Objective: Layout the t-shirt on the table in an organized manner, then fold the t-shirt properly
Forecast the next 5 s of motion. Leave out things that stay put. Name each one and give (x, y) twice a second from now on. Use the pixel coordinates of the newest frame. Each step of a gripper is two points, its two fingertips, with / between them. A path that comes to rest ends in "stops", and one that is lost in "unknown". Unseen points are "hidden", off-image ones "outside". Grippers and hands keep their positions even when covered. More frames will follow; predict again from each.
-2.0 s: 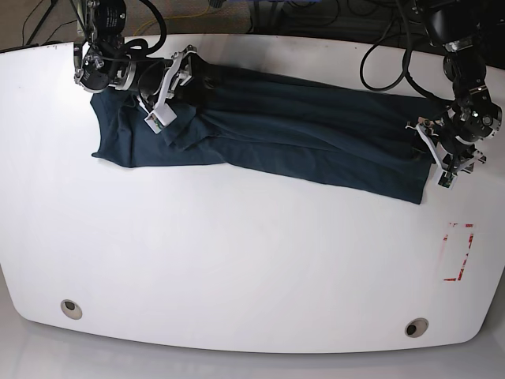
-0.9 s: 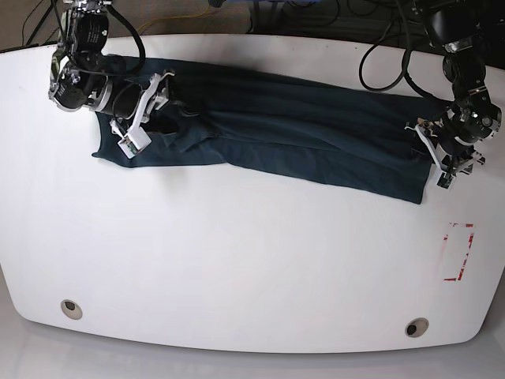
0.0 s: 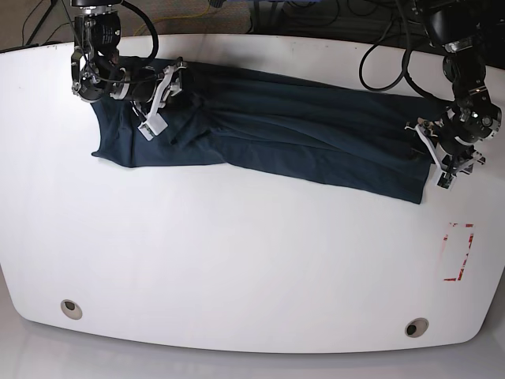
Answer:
dark blue t-shirt: (260, 126) (260, 126) (260, 126) (271, 132) (281, 141) (283, 144) (283, 144) (283, 144) (283, 145) (278, 146) (267, 147)
robot's left gripper: (437, 174)/(414, 164) (437, 174)/(414, 164) (443, 177)/(419, 167) (467, 180)/(442, 175) (476, 175)/(452, 174) (480, 146)/(454, 151) (469, 148)/(445, 155) (447, 156)/(423, 160) (429, 153)/(426, 154) (424, 168)/(423, 168) (383, 166)/(382, 165)
robot's right gripper: (209, 94)/(193, 105) (202, 111)/(184, 128) (168, 120)/(146, 134) (163, 121)/(156, 125) (174, 145)/(168, 148) (173, 148)/(167, 151) (173, 148)/(167, 151) stops

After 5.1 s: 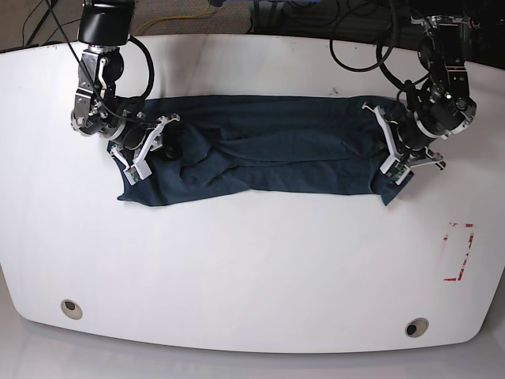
dark blue t-shirt: (264, 147) (252, 147) (249, 147) stops
robot's left gripper: (375, 164)/(374, 163) (346, 164)/(344, 163) (336, 167)/(335, 166) (330, 170)/(329, 169) (320, 176)/(315, 172) (316, 188)/(304, 177) (395, 184)/(369, 172) (388, 168)/(359, 157) (379, 166)/(362, 160) (365, 160)/(363, 160) (352, 167)/(350, 166)

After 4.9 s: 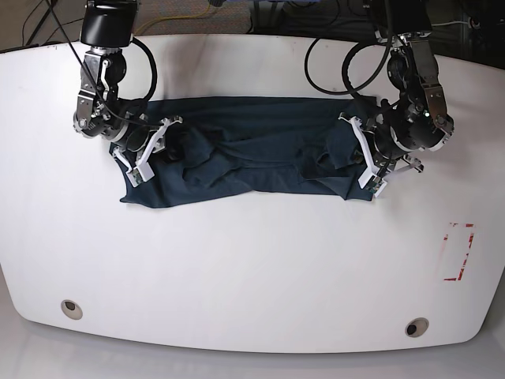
robot's left gripper: (355, 165)/(354, 164) (310, 158)/(309, 156) (275, 147)/(269, 140) (305, 173)/(292, 158) (343, 191)/(328, 179) (350, 193)/(335, 184) (348, 192)/(333, 185) (335, 188)/(335, 187) (308, 207)/(308, 207) (324, 211)/(319, 207) (369, 199)/(343, 186)

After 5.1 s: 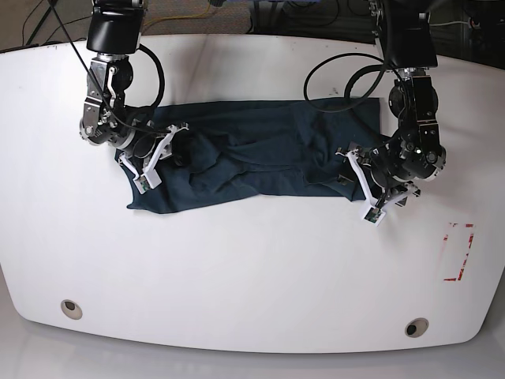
robot's left gripper: (367, 198)/(341, 185) (357, 186)/(332, 174) (349, 182)/(341, 178) (347, 186)/(345, 185) (339, 199)/(337, 197) (320, 213)/(317, 212) (317, 229)/(314, 227) (347, 181)/(345, 179) (370, 164)/(367, 163) (356, 164)/(354, 163) (358, 164)/(356, 163)
robot's right gripper: (185, 160)/(179, 162) (185, 159)/(179, 162) (185, 159)/(179, 162) (185, 159)/(179, 162) (185, 159)/(179, 162) (189, 159)/(183, 162) (189, 160)/(183, 162) (187, 161)/(181, 163) (180, 166)/(173, 169) (155, 184)/(143, 188) (128, 176)/(94, 174)

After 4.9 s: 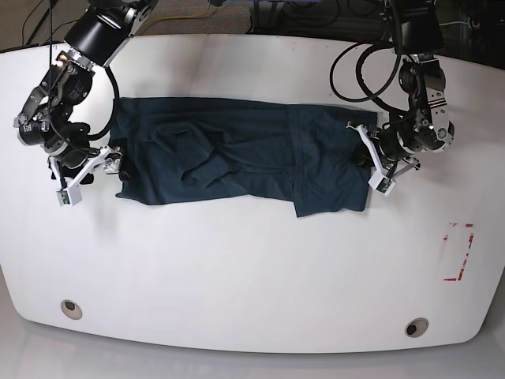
dark blue t-shirt: (245, 154) (245, 154) (245, 154) (247, 153) (242, 151) (226, 155) (223, 161) (228, 161) (231, 161) (235, 162) (239, 163)
robot's left gripper: (358, 164)/(356, 162) (359, 163)/(357, 162) (360, 163)/(358, 162) (360, 163)/(357, 162) (348, 163)/(346, 162) (315, 165)/(313, 163) (291, 163)/(289, 162) (287, 163)/(285, 162) stops
robot's right gripper: (129, 181)/(92, 182) (126, 167)/(101, 159) (152, 169)/(129, 163) (164, 168)/(148, 164) (149, 169)/(146, 169) (156, 185)/(151, 187) (206, 188)/(201, 192) (235, 192)/(230, 196) (248, 188)/(243, 192) (261, 200)/(256, 203) (270, 200)/(265, 204)

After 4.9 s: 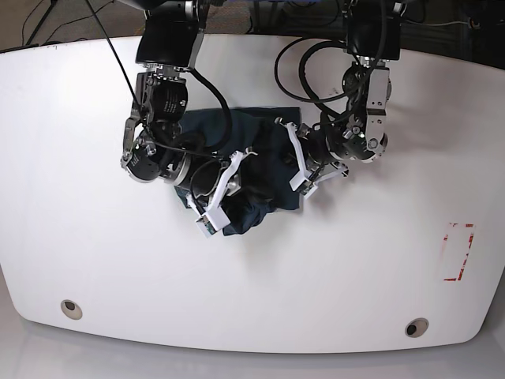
dark blue t-shirt: (238, 163) (241, 162) (241, 161) (240, 160) (246, 162) (252, 165) stops
robot's left gripper: (284, 162)/(282, 160) (284, 162)/(282, 160) (283, 162)/(281, 160) (284, 162)/(282, 160) (287, 164)/(284, 162) (311, 180)/(296, 172) (329, 199)/(307, 187) (441, 216)/(415, 212) outside/(503, 212) outside/(503, 195) outside/(501, 188)
robot's right gripper: (268, 200)/(263, 203) (286, 192)/(281, 195) (286, 188)/(281, 191) (296, 182)/(270, 201) (299, 182)/(271, 202) (290, 184)/(263, 205) (282, 184)/(255, 204) (277, 174)/(250, 195) (302, 153)/(276, 185) (317, 146)/(295, 180) (313, 154)/(304, 166)

